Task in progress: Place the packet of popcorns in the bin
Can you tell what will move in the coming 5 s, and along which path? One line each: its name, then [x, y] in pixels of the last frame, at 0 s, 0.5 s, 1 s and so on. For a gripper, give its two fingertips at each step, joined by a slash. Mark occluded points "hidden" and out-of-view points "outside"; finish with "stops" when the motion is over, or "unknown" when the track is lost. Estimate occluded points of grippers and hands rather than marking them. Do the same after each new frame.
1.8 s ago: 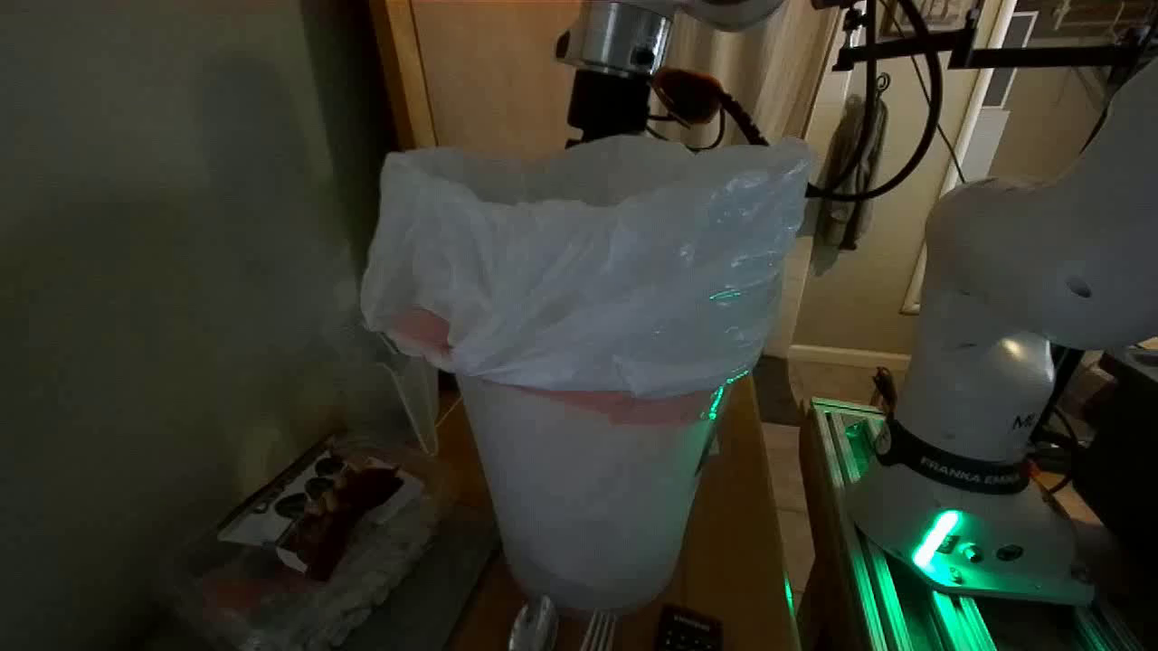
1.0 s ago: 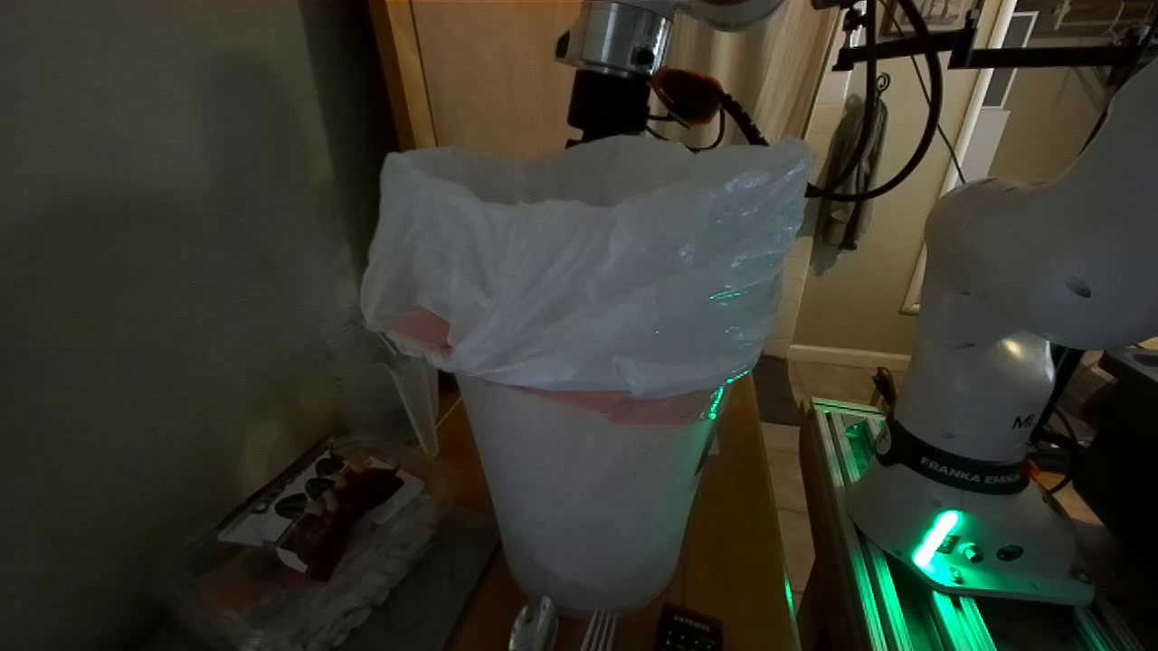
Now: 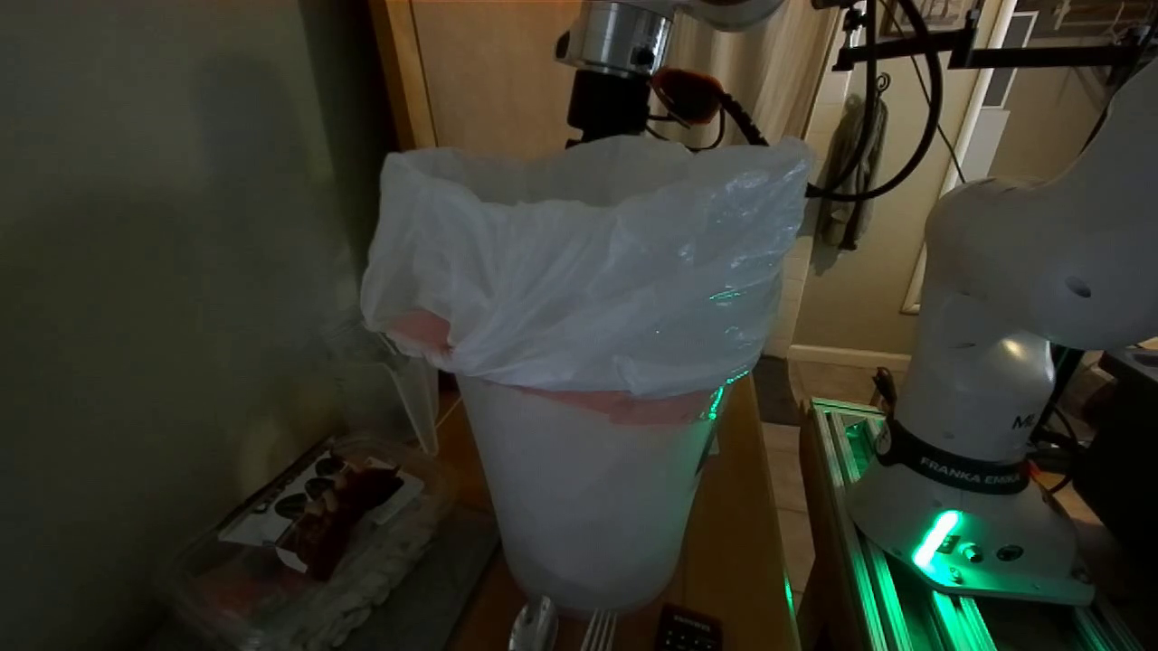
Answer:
gripper: [589, 233]/[567, 247] [601, 227]/[577, 240] [648, 213]/[623, 228] [664, 212]/[636, 226] [664, 209]/[633, 222] [625, 199]/[592, 211] [608, 213]/[584, 229] [607, 240]/[590, 255] [598, 260]/[581, 274] [600, 274]/[588, 282] [598, 279]/[596, 280]

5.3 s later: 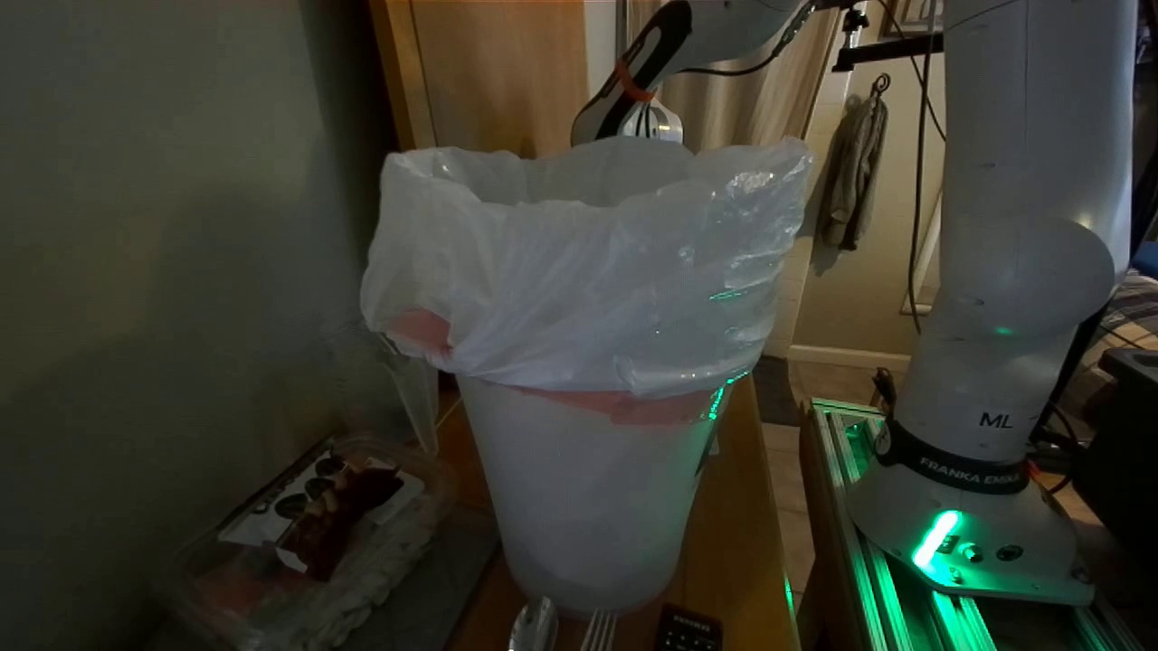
black Smartfood popcorn packet: hidden hidden hidden hidden hidden [612, 177] [615, 141] [620, 94] [637, 27] [665, 4] [634, 25]
gripper: [599, 278]/[599, 278] [607, 259]/[607, 259] [627, 226]/[627, 226] [638, 199]/[638, 199] [647, 160]/[647, 160] [646, 140]/[646, 140] [639, 122]/[639, 122] [666, 57]/[666, 57] outside outside outside

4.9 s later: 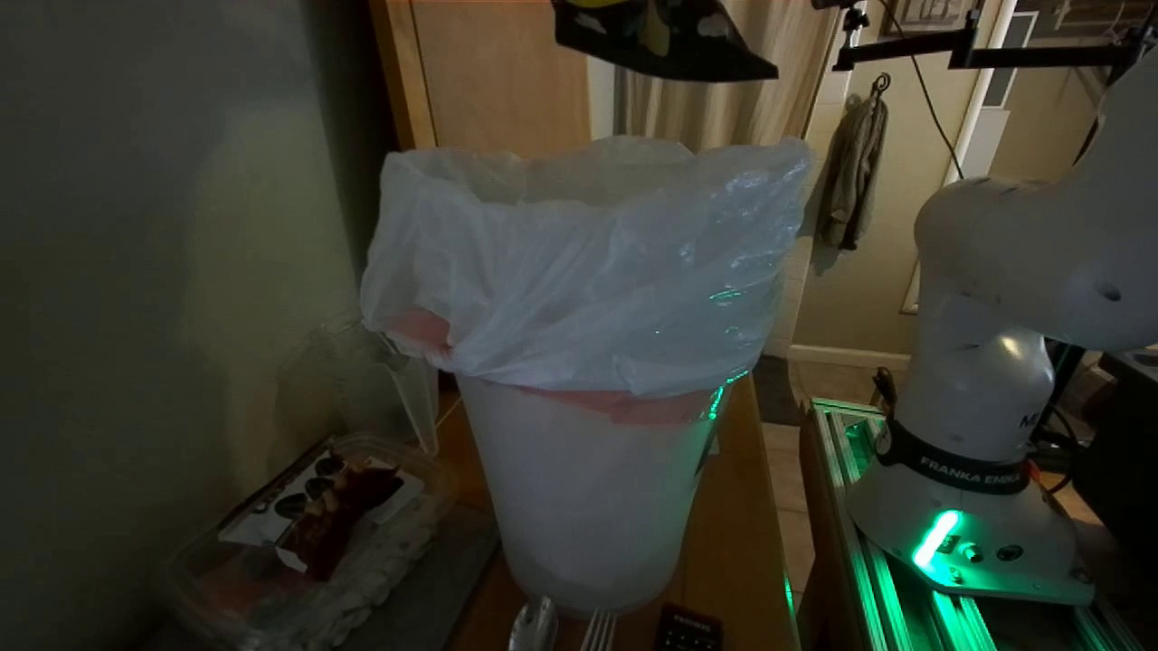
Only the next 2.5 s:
black Smartfood popcorn packet: [655, 11] [581, 67] [557, 184] stops
gripper: outside outside outside outside [623, 6]/outside [637, 40]/[657, 22]

